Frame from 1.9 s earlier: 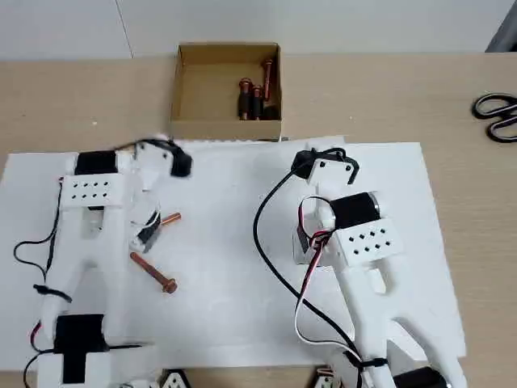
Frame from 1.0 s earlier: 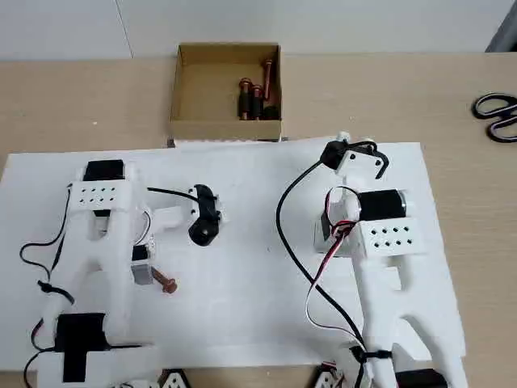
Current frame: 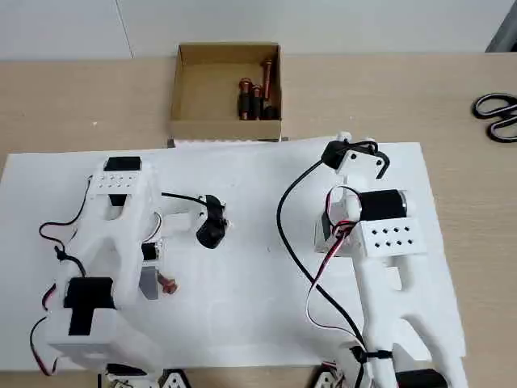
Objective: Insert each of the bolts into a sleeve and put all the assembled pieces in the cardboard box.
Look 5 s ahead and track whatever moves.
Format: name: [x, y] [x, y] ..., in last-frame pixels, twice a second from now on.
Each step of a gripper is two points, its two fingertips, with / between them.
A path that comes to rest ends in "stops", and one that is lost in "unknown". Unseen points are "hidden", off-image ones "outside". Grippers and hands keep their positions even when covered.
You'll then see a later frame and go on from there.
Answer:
copper bolt: [153, 273] [153, 273] [153, 273] [153, 272] [149, 269] [148, 271] [150, 276] [153, 241] [156, 191] hidden [103, 229]
left gripper: [152, 299]/[151, 260] [155, 298]/[154, 262] [158, 296]/[158, 263] [161, 293]/[160, 267] [158, 287]/[157, 266] [152, 286]/[154, 267] [152, 286]/[153, 270] [156, 248]/[156, 234] [165, 195]/[159, 182] [145, 191]/[134, 183] [112, 223]/[100, 221]
right gripper: [327, 239]/[345, 245] [327, 239]/[345, 245] [327, 239]/[345, 245] [327, 239]/[345, 245] [327, 239]/[345, 245] [327, 239]/[345, 245] [327, 239]/[345, 245] [326, 232]/[344, 238] [313, 230]/[331, 233] [310, 226]/[329, 227] [311, 223]/[330, 220]

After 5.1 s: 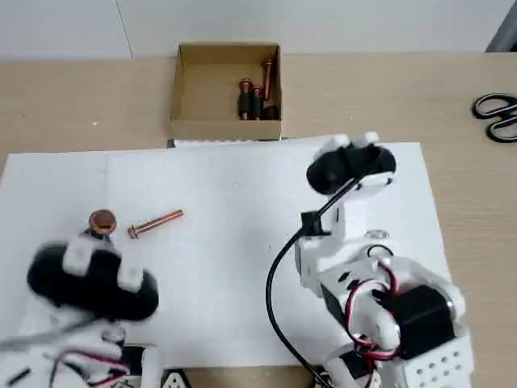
copper bolt: [103, 229] [101, 213] [123, 209] [163, 212] [192, 216] [200, 220] [208, 220] [216, 226] [220, 233] stops
black sleeve: hidden hidden hidden hidden [242, 243] [236, 248] [233, 249] [234, 249] [234, 248] stops
left gripper: [105, 230]/[93, 230] [102, 210]/[89, 213] [124, 203]/[112, 208] [162, 204]/[152, 209] [190, 208]/[181, 213] [199, 211]/[190, 215] [206, 211]/[197, 215] [213, 217]/[203, 221] [217, 225]/[207, 228] stops
right gripper: [311, 222]/[330, 218] [294, 227]/[313, 220] [275, 235]/[292, 226] [254, 245]/[270, 234] [238, 253]/[253, 240] [232, 257]/[246, 243] [229, 258]/[244, 244] [229, 258]/[244, 244] stops

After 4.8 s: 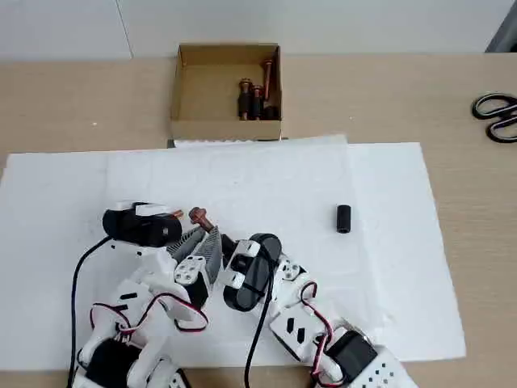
copper bolt: [217, 232] [224, 236] [239, 231] [246, 229] [271, 205] [305, 141] [284, 84] [268, 54] [262, 61] hidden hidden
black sleeve: [229, 246] [233, 245] [241, 233] [246, 227] [271, 205] [304, 141] [284, 82] [268, 50] [262, 57] hidden hidden
copper bolt with black sleeve: [245, 99] [245, 99] [245, 99] [245, 99] [245, 99] [245, 99] [245, 99] [245, 99] [245, 99] [238, 99] [222, 99]
copper bolt with black sleeve: [257, 103] [257, 103] [257, 103] [257, 103] [257, 103] [257, 103] [257, 103] [257, 103] [257, 103] hidden [244, 103]
copper bolt: [267, 79] [267, 79] [267, 79] [267, 79] [267, 79] [267, 79] hidden hidden hidden hidden [254, 78]
left gripper: [216, 226]/[204, 227] [223, 229]/[212, 230] [213, 237]/[203, 237] [206, 238]/[193, 238] [204, 241]/[188, 241] [204, 251]/[188, 251] [197, 248]/[180, 248] [192, 246]/[174, 246] stops
right gripper: [225, 255]/[240, 242] [228, 254]/[242, 240] [234, 238]/[249, 224] [237, 231]/[253, 216] [261, 209]/[279, 196] [292, 145]/[313, 139] [273, 91]/[292, 87] [259, 61]/[276, 59] [252, 72]/[270, 69] [250, 86]/[270, 83] [250, 96]/[276, 93]

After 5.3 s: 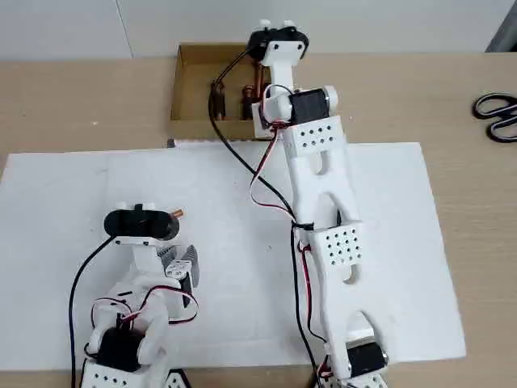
black sleeve: [344, 219] [344, 219] [344, 219] hidden hidden hidden hidden [340, 218] [333, 219] [326, 221] [331, 219]
left gripper: [192, 246]/[174, 246] [192, 246]/[174, 246] [192, 246]/[174, 246] [192, 246]/[174, 246] [192, 246]/[174, 246] [192, 246]/[174, 246] [192, 246]/[174, 246] [192, 246]/[174, 246] [187, 232]/[170, 233] [183, 217]/[166, 220] [146, 194]/[134, 194]
right gripper: [262, 110]/[288, 109] [275, 141]/[307, 143] [288, 171]/[327, 176] [309, 192]/[351, 203] [311, 210]/[359, 221] [311, 210]/[358, 222] [321, 218]/[363, 226] [330, 223]/[351, 225] [322, 222]/[343, 224] [314, 221]/[335, 224] [320, 215]/[341, 219]

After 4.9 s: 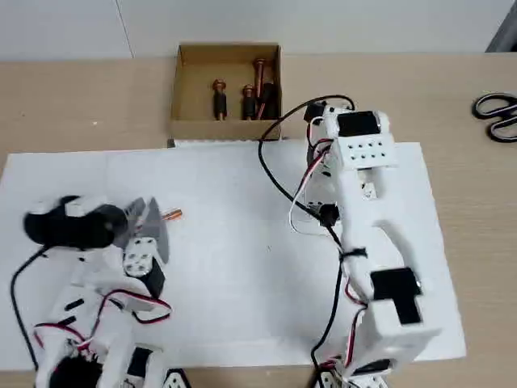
copper bolt: [155, 224] [155, 224] [155, 224] [155, 224] [155, 224] [155, 224] [151, 220] [142, 211] [176, 193] [174, 190] [170, 192]
black sleeve: [329, 214] [338, 236] [360, 242] [363, 244] [363, 244] [363, 244] [362, 243] [362, 240] [362, 240] [362, 240] [361, 246]
left gripper: [153, 198]/[141, 198] [118, 179]/[103, 178] [132, 194]/[114, 188] [144, 212]/[125, 198] [148, 226]/[132, 204] [152, 229]/[137, 206] [153, 230]/[138, 212] [146, 221]/[133, 216] [183, 203]/[170, 200] [184, 196]/[174, 206] [183, 192]/[178, 205]
right gripper: [318, 212]/[339, 216] [329, 230]/[349, 234] [351, 233]/[371, 238] [353, 235]/[373, 241] [353, 235]/[373, 241] [353, 235]/[373, 241] [353, 234]/[373, 240] [353, 232]/[373, 238] [353, 232]/[373, 238] [353, 232]/[373, 238] [352, 237]/[372, 242]

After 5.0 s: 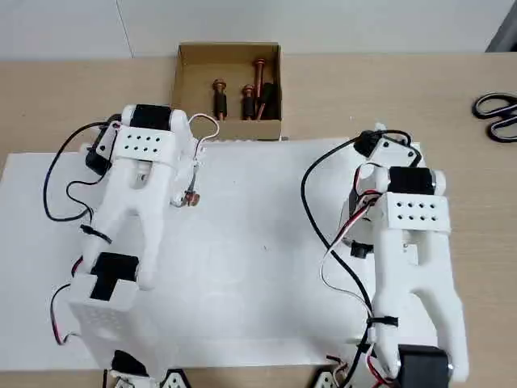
copper bolt: [170, 192] [177, 209] [177, 209] [177, 209] [177, 209] [177, 209] [177, 209] [177, 209] [176, 211] stops
black sleeve: [361, 246] [361, 249] [361, 249] [361, 247] [361, 248] [360, 249] [360, 257] [359, 255] [370, 256] stops
left gripper: [183, 192]/[178, 205] [183, 197]/[168, 212] [180, 202]/[157, 218] [133, 186]/[115, 196] [143, 189]/[131, 188] [152, 193]/[147, 180] [162, 206]/[162, 185] [171, 219]/[172, 198] [181, 226]/[183, 207] [182, 223]/[183, 208] [184, 219]/[185, 207]
right gripper: [352, 237]/[372, 242] [352, 240]/[372, 246] [352, 240]/[372, 246] [352, 239]/[372, 245] [352, 240]/[372, 246] [352, 241]/[372, 247] [351, 248]/[372, 254] [351, 247]/[371, 252] [361, 247]/[381, 254] stops

